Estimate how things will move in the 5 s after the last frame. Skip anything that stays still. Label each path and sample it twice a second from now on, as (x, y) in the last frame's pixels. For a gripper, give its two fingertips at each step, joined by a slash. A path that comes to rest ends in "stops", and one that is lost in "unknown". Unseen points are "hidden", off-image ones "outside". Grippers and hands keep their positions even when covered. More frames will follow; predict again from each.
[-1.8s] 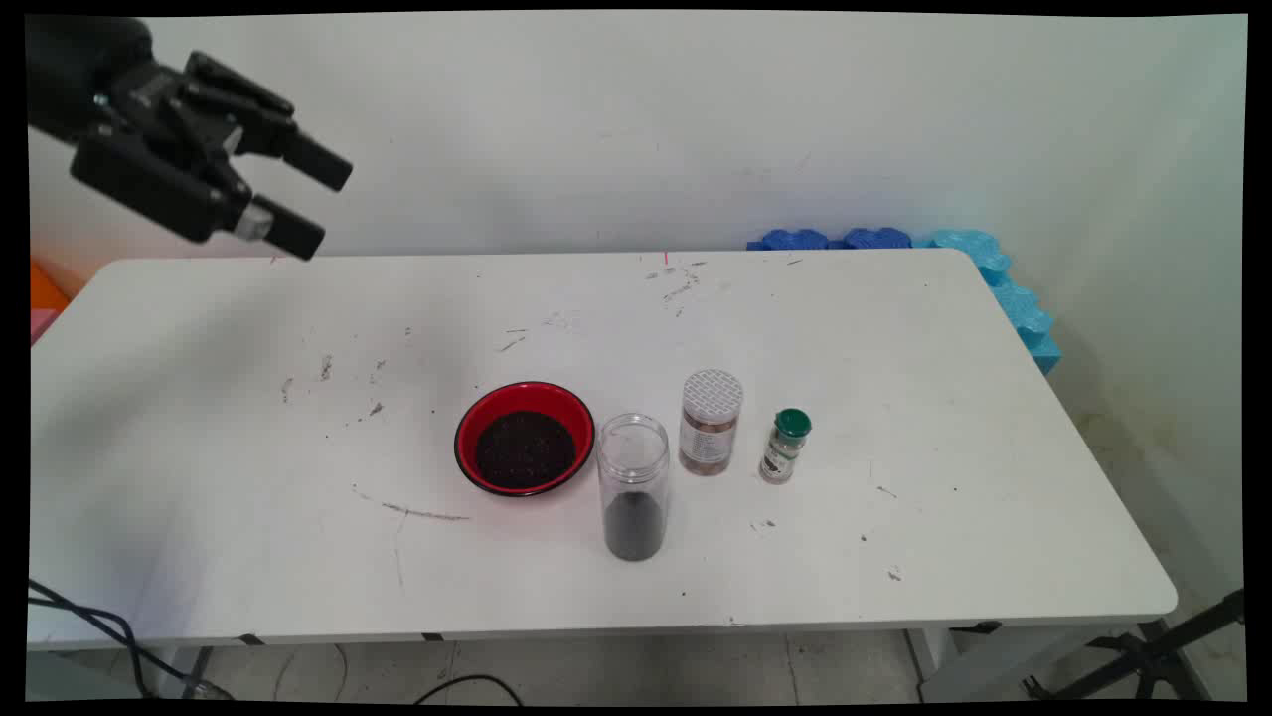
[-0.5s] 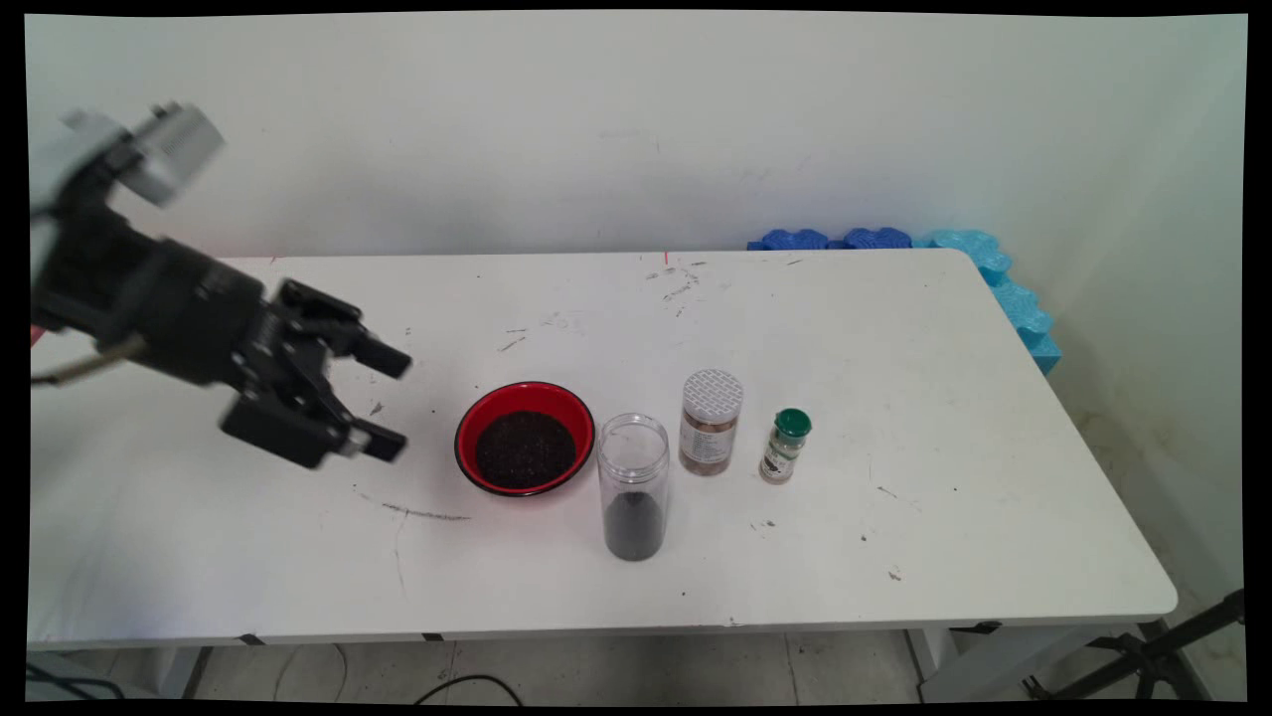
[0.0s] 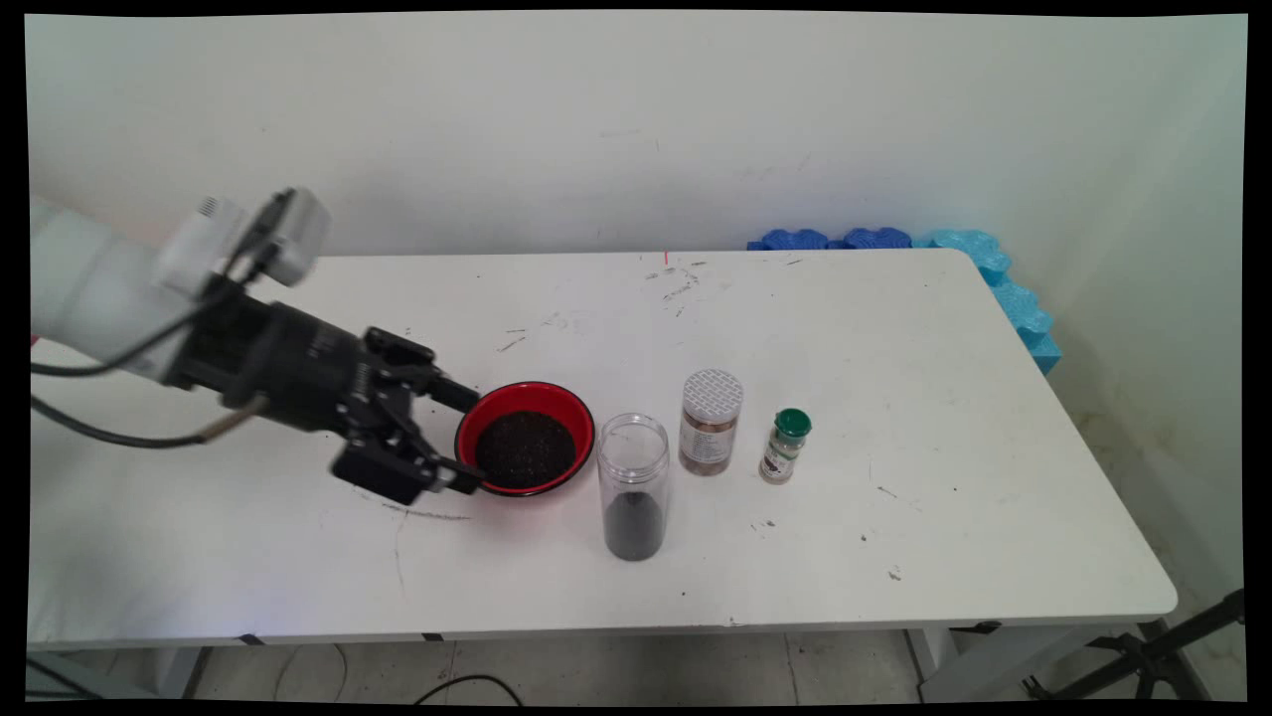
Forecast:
clear plastic jar with black grains: (634, 487) (634, 487) (634, 487) (634, 487) (634, 487) (634, 487) (637, 487) (625, 485) (590, 471) (532, 445) (474, 416)
black two-finger robot gripper: (479, 481)/(477, 402) (548, 493)/(537, 417) (586, 500)/(572, 426) (616, 508)/(602, 434) (632, 513)/(618, 440) (642, 515)/(627, 443) (649, 508)/(636, 447) (639, 501)/(627, 447) (601, 488)/(593, 431) (536, 466)/(539, 404) (475, 435)/(485, 376)

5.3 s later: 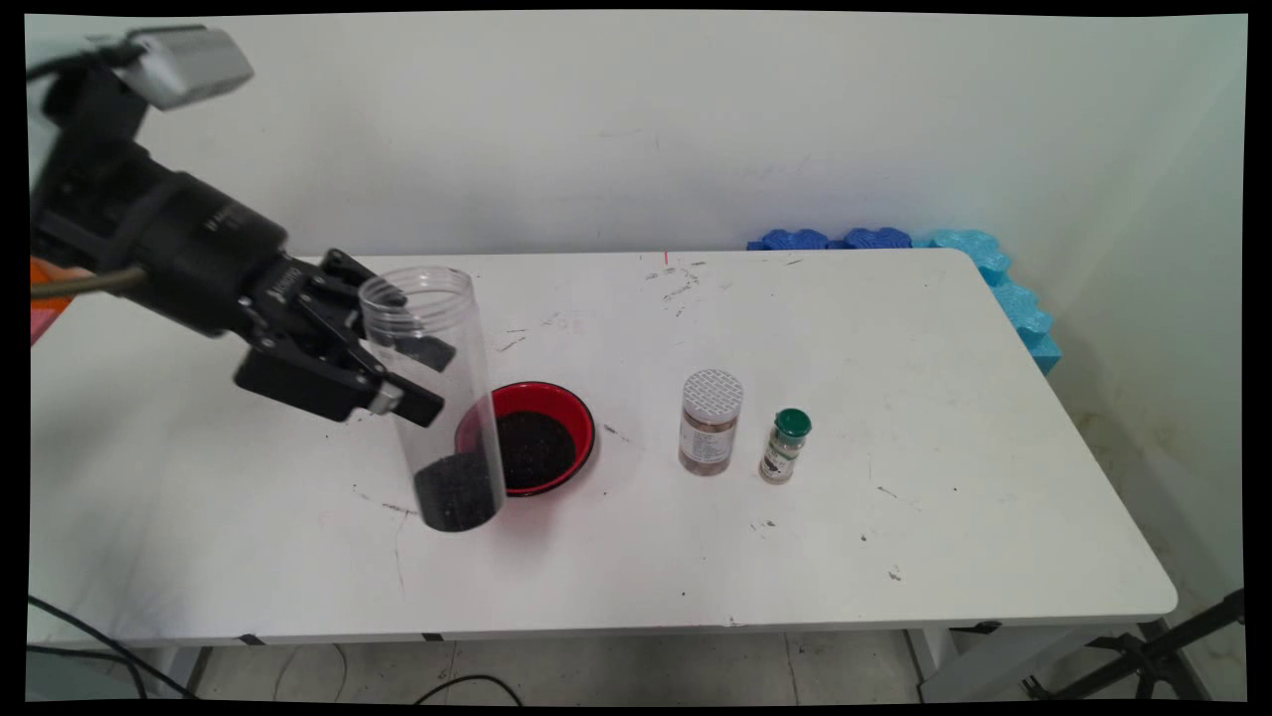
clear plastic jar with black grains: (437, 396) (411, 386) (399, 403) (390, 430) (400, 443) (413, 451) (429, 452) (446, 452) (463, 452) (482, 441) (500, 431)
black two-finger robot gripper: (437, 412)/(451, 358) (411, 399)/(427, 345) (397, 413)/(418, 361) (388, 432)/(408, 384) (407, 432)/(411, 398) (426, 428)/(419, 415) (444, 420)/(424, 425) (461, 412)/(430, 435) (479, 404)/(435, 445) (494, 392)/(448, 441) (509, 380)/(461, 436)

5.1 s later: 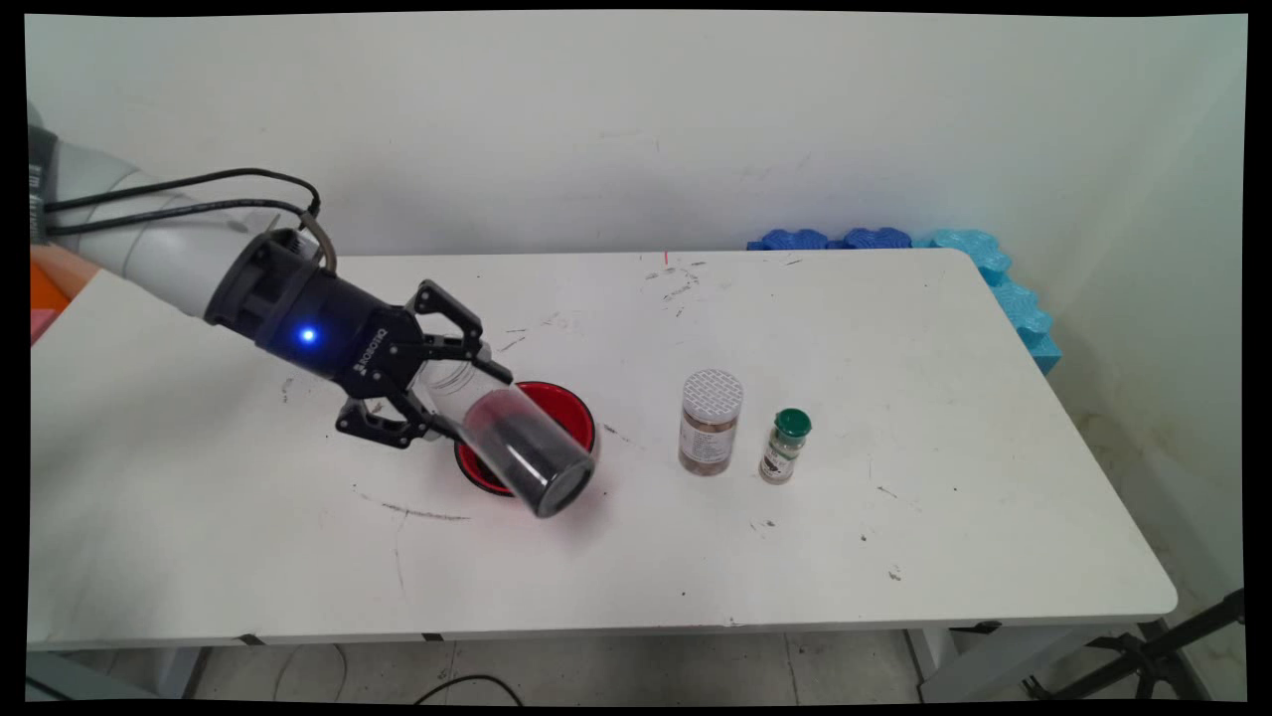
clear plastic jar with black grains: (503, 430) (522, 410) (540, 392) (552, 379) (561, 371) (568, 361) (574, 350) (581, 338) (587, 328) (591, 317) (593, 311)
black two-finger robot gripper: (511, 378)/(463, 436) (522, 362)/(479, 426) (534, 347)/(497, 415) (543, 338)/(514, 408) (550, 332)/(530, 402) (555, 323)/(541, 394) (558, 315)/(550, 385) (562, 307)/(557, 374) (567, 299)/(564, 363) (570, 291)/(568, 356) (570, 285)/(570, 350)

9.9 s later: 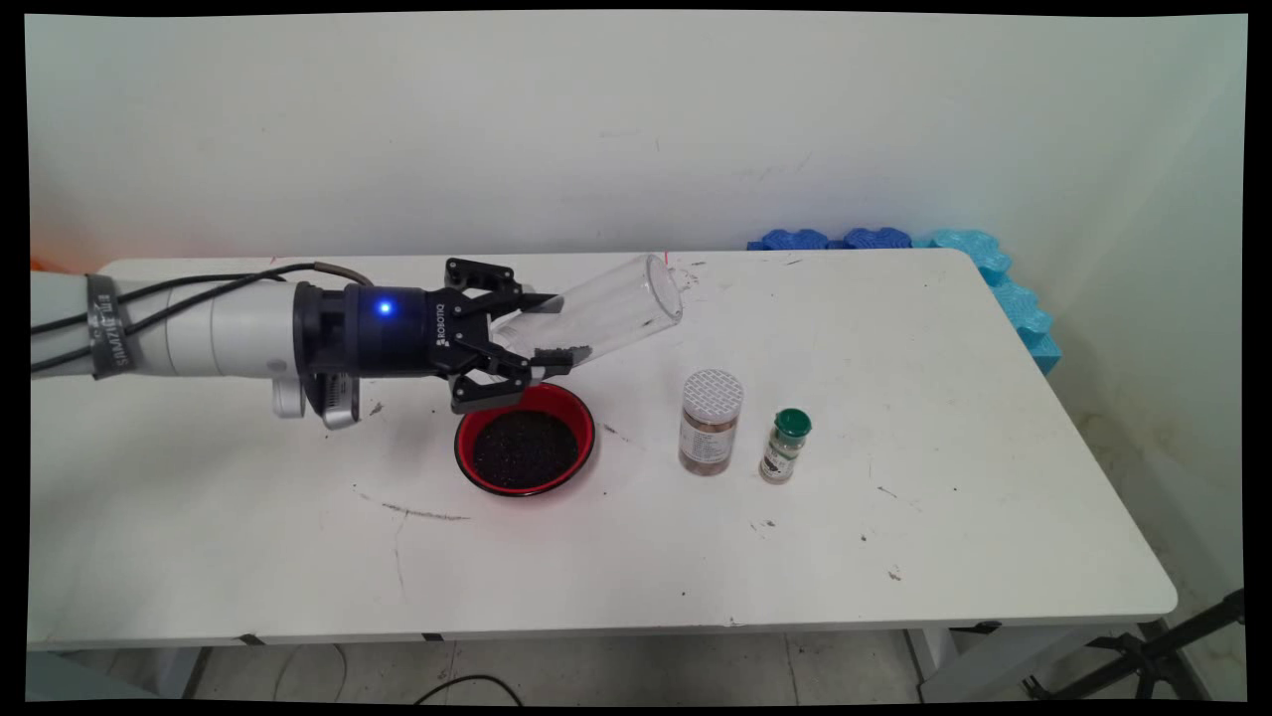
clear plastic jar with black grains: (586, 320) (584, 317) (581, 313) (574, 322) (562, 336) (560, 339) (559, 342) (560, 339) (557, 335) (557, 331) (563, 321)
black two-finger robot gripper: (562, 304)/(572, 362) (561, 301)/(570, 358) (558, 299)/(568, 355) (551, 304)/(560, 361) (545, 310)/(546, 374) (547, 304)/(538, 371) (549, 298)/(531, 368) (555, 289)/(529, 346) (561, 288)/(531, 330) (566, 296)/(535, 319) (575, 297)/(547, 302)

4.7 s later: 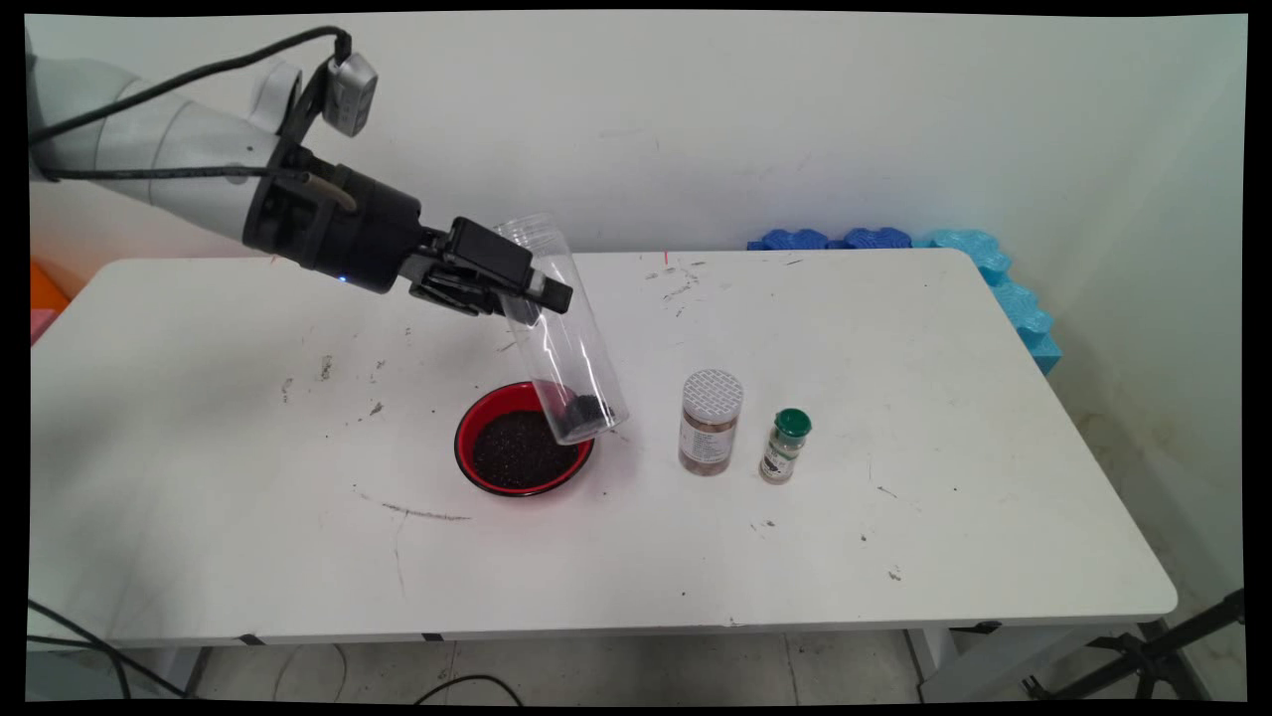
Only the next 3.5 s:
clear plastic jar with black grains: (559, 330) (566, 312) (574, 294) (584, 298) (591, 330) (605, 395) (616, 454) (620, 485)
black two-finger robot gripper: (568, 300)/(537, 314) (580, 294)/(556, 291) (592, 288)/(574, 268) (598, 303)/(582, 267) (603, 336)/(588, 296) (617, 405)/(603, 356) (630, 470)/(616, 416) (634, 503)/(622, 445)

